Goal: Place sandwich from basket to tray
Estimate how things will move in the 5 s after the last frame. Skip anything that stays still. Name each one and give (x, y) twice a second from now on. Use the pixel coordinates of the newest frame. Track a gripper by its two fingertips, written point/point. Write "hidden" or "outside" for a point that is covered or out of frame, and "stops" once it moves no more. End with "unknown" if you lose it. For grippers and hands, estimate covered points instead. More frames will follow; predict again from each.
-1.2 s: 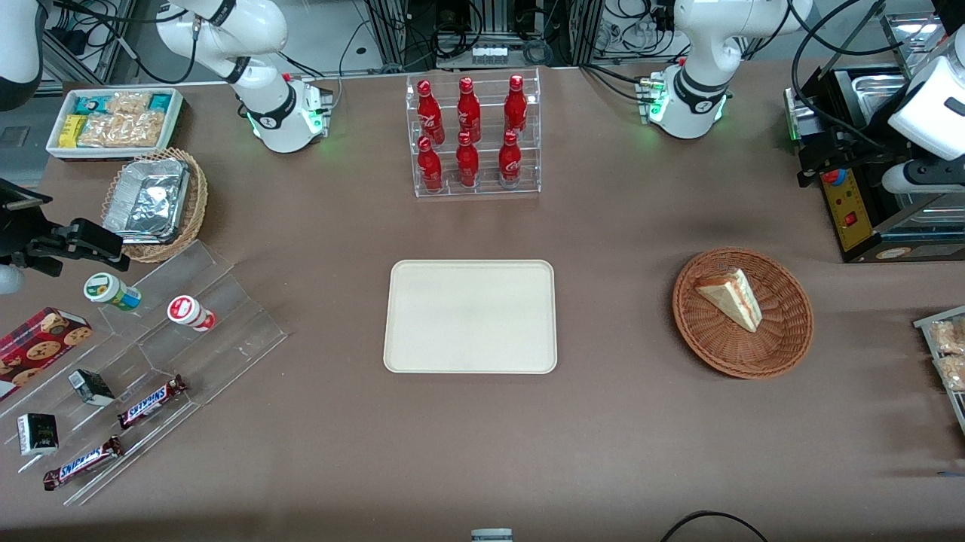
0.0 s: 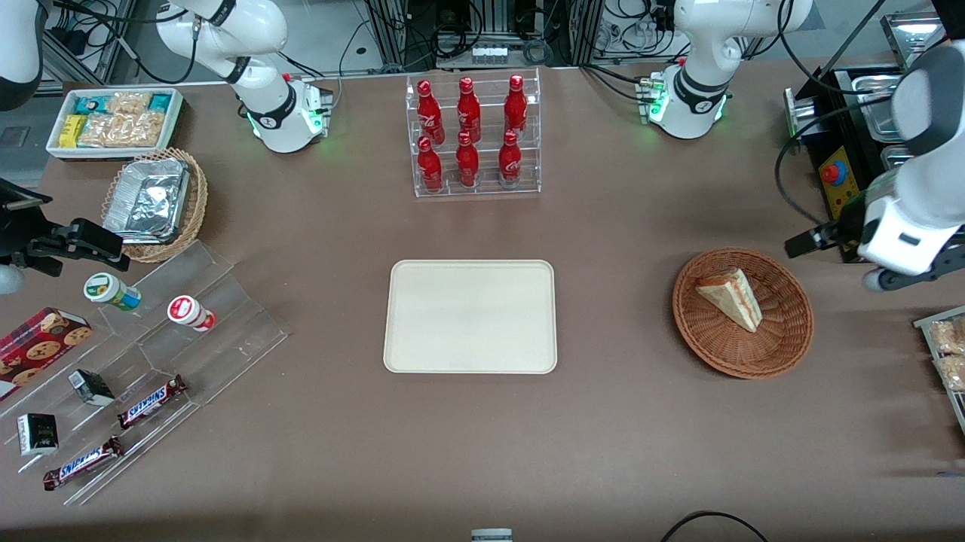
wrapped triangular sandwich: (731, 298) (731, 298) (731, 298) (731, 298) (731, 298) (719, 299) (651, 304) (583, 309) (530, 313) (526, 313) (522, 313)
gripper: (791, 251)/(842, 234) (756, 282)/(791, 257) (744, 296)/(769, 266) (737, 310)/(757, 280) (720, 309)/(740, 282) (720, 300)/(734, 285) (708, 302)/(723, 292) (614, 303)/(628, 300) (516, 298)/(530, 297) (512, 305)/(528, 305) (506, 310)/(536, 310)

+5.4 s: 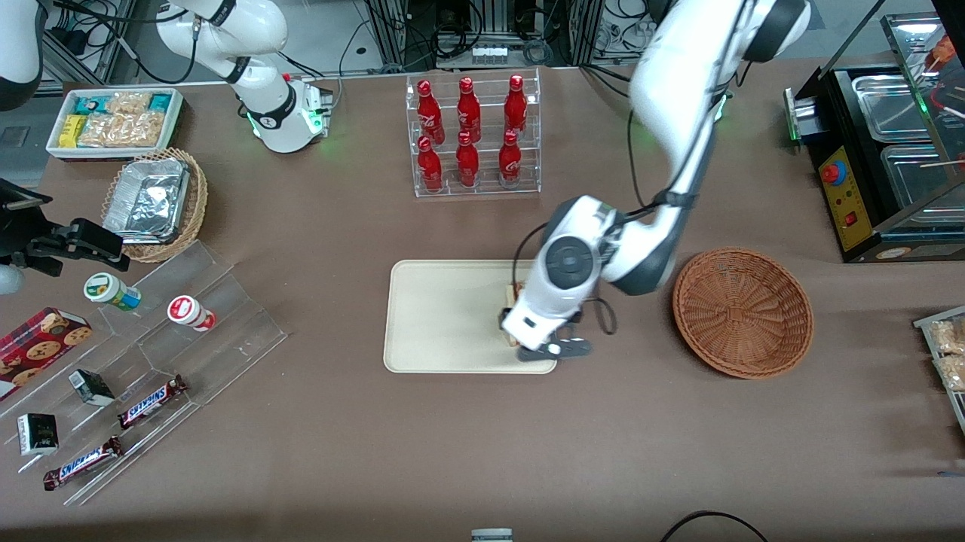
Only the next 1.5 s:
gripper: (515, 329)/(558, 325) (651, 329)/(699, 314) (767, 275)/(822, 263) (784, 220)/(846, 213)

